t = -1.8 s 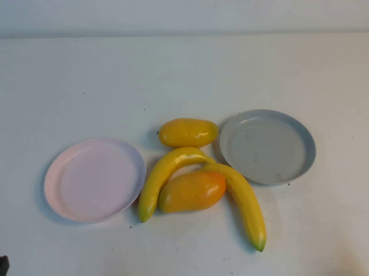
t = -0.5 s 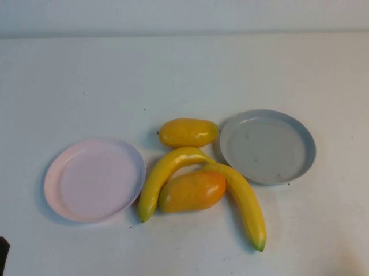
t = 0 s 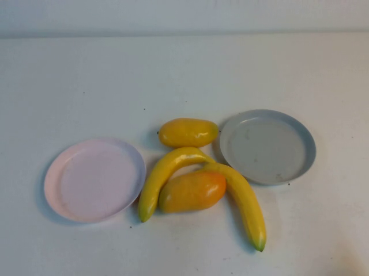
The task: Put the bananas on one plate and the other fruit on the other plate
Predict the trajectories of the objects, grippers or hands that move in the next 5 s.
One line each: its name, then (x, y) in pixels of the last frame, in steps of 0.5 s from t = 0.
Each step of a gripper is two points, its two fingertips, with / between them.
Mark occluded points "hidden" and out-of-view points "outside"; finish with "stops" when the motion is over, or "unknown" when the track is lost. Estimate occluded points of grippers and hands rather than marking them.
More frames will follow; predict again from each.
orange-red mango: (193, 191) (193, 191) (193, 191) (193, 191) (193, 191) (193, 191) (163, 179) (112, 160) (82, 155) (77, 162) (69, 162)
robot's left gripper: outside (12, 215)/(12, 215) (111, 167)/(111, 167) (196, 171)/(197, 176) (194, 160)/(203, 195) (194, 171)/(199, 205) (192, 176)/(195, 204) (123, 150)/(143, 171) (73, 150)/(97, 164) (70, 160)/(98, 176) (83, 108)/(108, 129)

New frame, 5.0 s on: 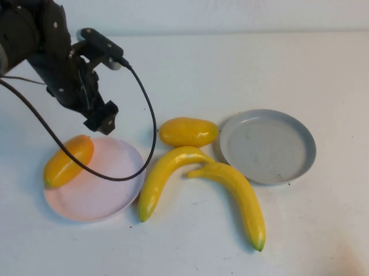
yellow mango: (188, 133) (188, 133) (188, 131) (189, 131) (179, 125) (153, 113) (118, 136) (104, 167) (107, 182) (119, 182) (119, 182)
robot's left gripper: (83, 108)/(108, 129) (164, 98)/(177, 127) (182, 104)/(189, 135) (183, 114)/(188, 144) (185, 119)/(188, 143) (162, 96)/(184, 112) (100, 120)/(128, 137) (97, 170)/(120, 188) (88, 173)/(118, 190) (75, 137)/(103, 147) (44, 150)/(44, 150)

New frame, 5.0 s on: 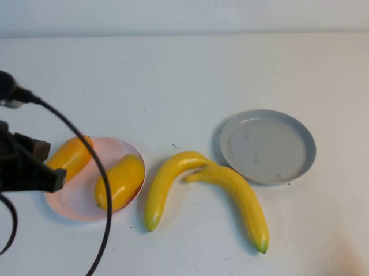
robot's left gripper: (44, 150)/(44, 150) (20, 204)/(20, 204) (27, 179)/(27, 179) outside (1, 265)/(2, 265) stops
robot's right gripper: outside outside outside outside outside outside outside outside outside (364, 184)/(364, 184) (269, 202)/(269, 202)

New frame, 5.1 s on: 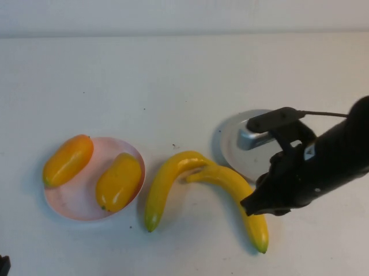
yellow banana: (241, 198) (241, 198) (241, 198) (244, 196) (250, 190) (274, 150) (283, 131) (278, 135) stops
robot's right gripper: (256, 206)/(258, 205) (243, 205)/(265, 197) (237, 212)/(264, 202) (239, 218)/(258, 210) (254, 230)/(271, 224) (275, 167)/(292, 161) (284, 148)/(300, 146) (276, 138)/(300, 135) (228, 135)/(245, 129) (176, 152)/(183, 135) (180, 156)/(178, 136)

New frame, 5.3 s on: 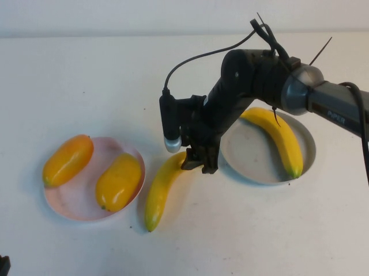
curved yellow banana: (170, 179) (169, 178) (169, 177) (179, 153) (201, 104) (225, 85) (251, 106) (258, 125) (256, 141) (256, 146) (256, 146)
robot's right gripper: (185, 165)/(182, 146) (193, 161)/(189, 142) (193, 168)/(190, 152) (205, 149)/(204, 134) (238, 100)/(248, 86) (259, 107)/(277, 103) (278, 139)/(296, 137) (278, 156)/(296, 155) (274, 161)/(297, 160) (265, 142)/(287, 142) (324, 124)/(325, 124)

